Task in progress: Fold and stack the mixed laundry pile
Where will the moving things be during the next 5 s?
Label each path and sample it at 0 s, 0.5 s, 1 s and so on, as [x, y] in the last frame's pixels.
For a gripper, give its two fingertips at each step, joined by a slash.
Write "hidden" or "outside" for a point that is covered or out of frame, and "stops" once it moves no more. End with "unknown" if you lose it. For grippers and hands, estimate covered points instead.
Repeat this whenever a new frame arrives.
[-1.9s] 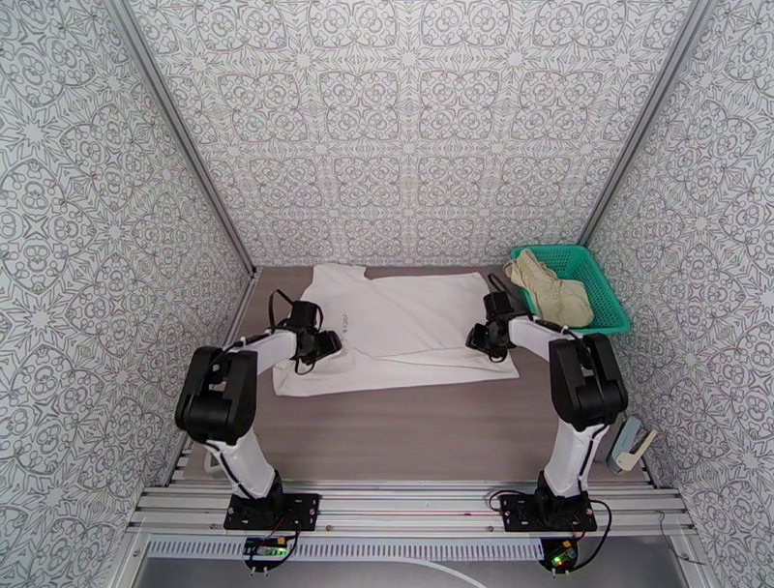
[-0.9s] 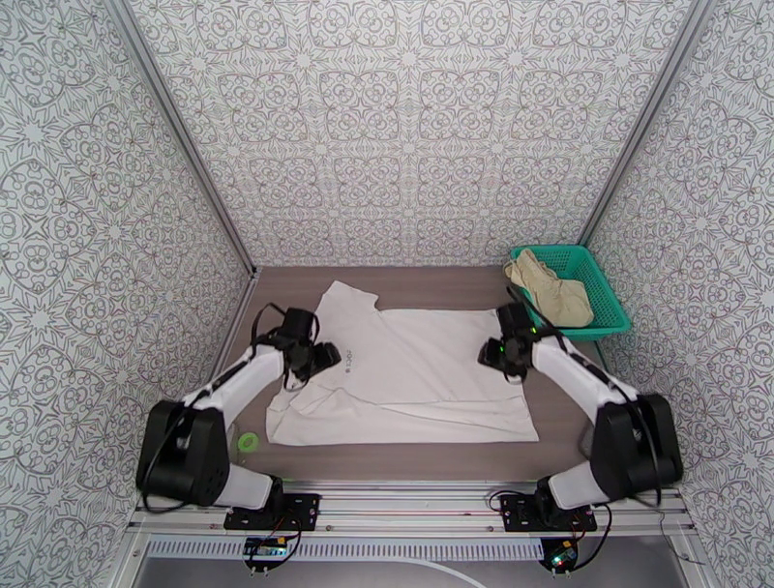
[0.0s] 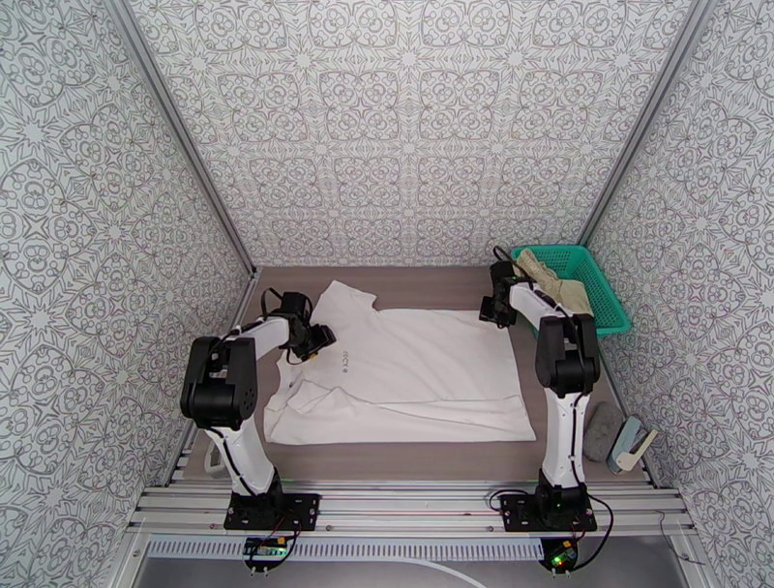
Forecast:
white t-shirt: [394, 374] [394, 374] [387, 372] [381, 370] [381, 370] [381, 370] [381, 370] [381, 370] [382, 372] [382, 376] [383, 386]
left gripper: [333, 341]/[313, 357] [338, 307]/[323, 317] [328, 309]/[311, 322] [318, 308]/[301, 321] [317, 290]/[307, 296] [316, 298]/[305, 302] [312, 295]/[305, 299] [308, 294]/[305, 297] [300, 304]/[298, 307] [296, 321]/[293, 323] [292, 346]/[289, 349]
right gripper: [480, 319]/[493, 323] [480, 308]/[493, 312] [478, 304]/[489, 307] [473, 301]/[484, 304] [465, 301]/[478, 304] [468, 302]/[479, 305] [468, 301]/[475, 302] [470, 298]/[473, 299] [479, 294]/[482, 297] [489, 304]/[493, 306] [498, 323]/[501, 325]

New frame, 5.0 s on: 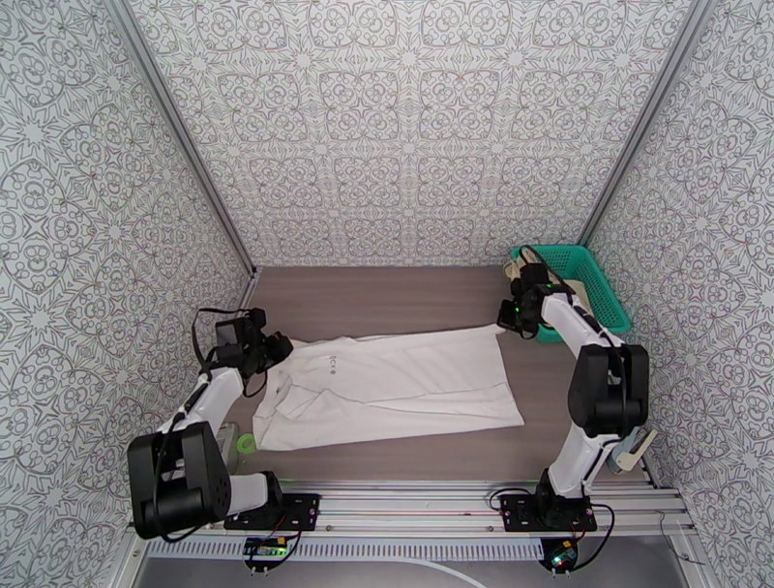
white t-shirt: [383, 387] [384, 389] [384, 390] [385, 391] [385, 391] [385, 391] [385, 384] [385, 373] [386, 363] [389, 354] [391, 352]
left gripper: [291, 347]/[289, 351] [313, 347]/[310, 350] [335, 346]/[331, 350] [350, 346]/[344, 350] [346, 355]/[339, 360] [346, 383]/[339, 388] [341, 377]/[336, 382] [332, 350]/[328, 355] [329, 326]/[325, 331] [336, 300]/[333, 305] [345, 284]/[341, 289]
right gripper: [498, 324]/[502, 327] [488, 333]/[492, 336] [477, 342]/[482, 345] [472, 347]/[476, 350] [472, 347]/[476, 350] [475, 350]/[480, 353] [478, 356]/[483, 359] [480, 362]/[485, 366] [479, 368]/[484, 371] [471, 372]/[475, 376] [459, 386]/[464, 390]

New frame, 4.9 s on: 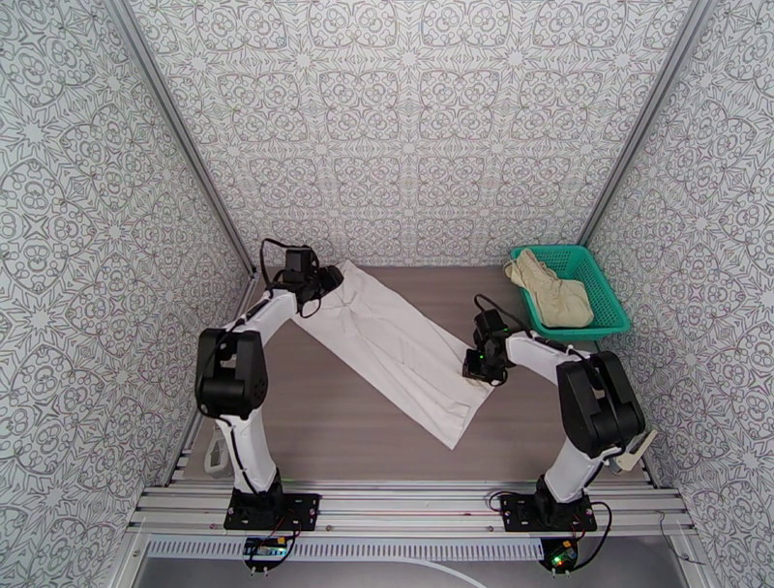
white t-shirt: [392, 347] [390, 366] [392, 380] [398, 378] stops
left gripper: [342, 281]/[339, 286] [351, 295]/[348, 299] [365, 302]/[361, 306] [386, 291]/[383, 296] [389, 289]/[386, 294] [389, 289]/[386, 294] [389, 289]/[386, 294] [388, 285]/[384, 291] [386, 278]/[380, 286] [379, 350]/[368, 360] [372, 423]/[356, 434]
right gripper: [464, 375]/[469, 379] [443, 418]/[448, 421] [431, 437]/[436, 441] [433, 410]/[438, 415] [394, 446]/[400, 450] [392, 460]/[398, 465] [398, 465]/[404, 470] [414, 447]/[420, 454] [437, 413]/[443, 421] [445, 425]/[458, 433] [452, 438]/[473, 445]

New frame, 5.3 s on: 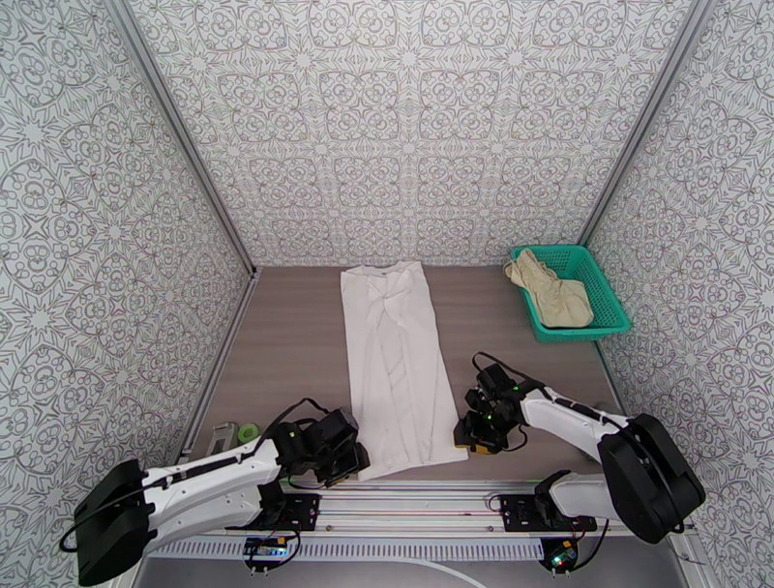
white t-shirt: [398, 375] [398, 375] [397, 372] [395, 355] [392, 329] stops
left gripper: [368, 466]/[348, 479] [372, 468]/[356, 479] [369, 465]/[365, 469] [365, 425]/[363, 428] [358, 358]/[356, 362] [356, 328]/[354, 331] [356, 320]/[352, 324] [354, 317]/[348, 324] [354, 315]/[347, 323] [354, 313]/[346, 321] [353, 305]/[344, 314]
right gripper: [457, 445]/[483, 452] [458, 449]/[478, 455] [458, 447]/[462, 450] [451, 409]/[453, 413] [434, 341]/[436, 344] [427, 318]/[430, 320] [422, 312]/[430, 317] [420, 309]/[434, 318] [421, 309]/[434, 317] [422, 308]/[434, 316] [425, 304]/[439, 312]

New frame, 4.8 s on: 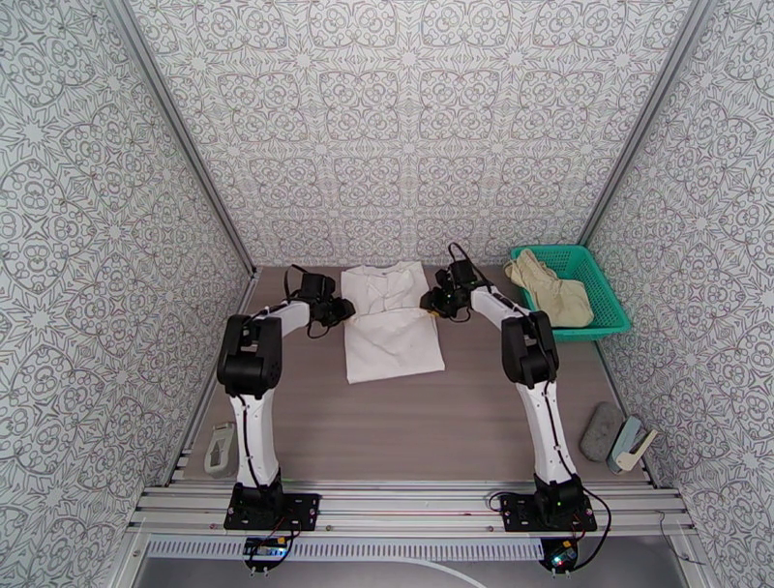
left gripper: [354, 312]/[346, 321] [351, 325]/[342, 335] [353, 367]/[340, 379] [356, 377]/[344, 388] [357, 378]/[349, 386] [358, 378]/[355, 383] [356, 385]/[354, 388] [352, 373]/[349, 376] [349, 324]/[346, 328] [348, 293]/[345, 297] [347, 288]/[343, 294]
right gripper: [422, 307]/[434, 316] [435, 324]/[451, 334] [442, 360]/[461, 375] [436, 366]/[453, 380] [437, 367]/[449, 377] [439, 368]/[445, 373] [446, 373]/[449, 377] [448, 359]/[451, 362] [437, 312]/[440, 316] [430, 285]/[433, 289] [427, 281]/[433, 288]

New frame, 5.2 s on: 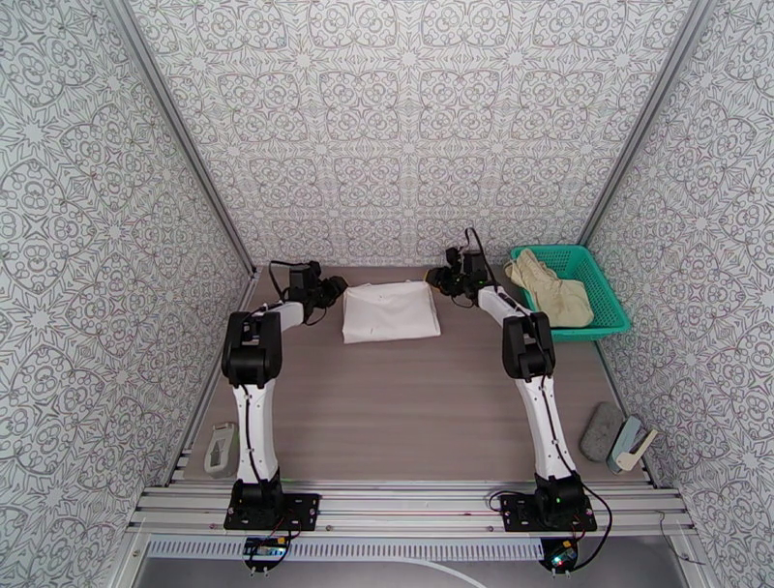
white t-shirt: [391, 312] [391, 312] [391, 312] [391, 312] [391, 312] [391, 311] [391, 311] [391, 311] [369, 308] [323, 305] [290, 303]
left gripper: [347, 286]/[342, 293] [336, 277]/[327, 289] [333, 325]/[319, 339] [331, 326]/[315, 346] [338, 320]/[318, 345] [351, 312]/[333, 341] [357, 309]/[340, 336] [354, 316]/[351, 321] [334, 303]/[331, 308] [291, 295]/[287, 300] [261, 293]/[257, 298]
right gripper: [426, 279]/[433, 288] [435, 277]/[445, 286] [377, 336]/[387, 347] [369, 344]/[371, 355] [370, 338]/[372, 351] [376, 335]/[377, 348] [377, 336]/[379, 350] [379, 338]/[380, 351] [393, 339]/[400, 353] [424, 335]/[431, 349] [453, 327]/[458, 343]

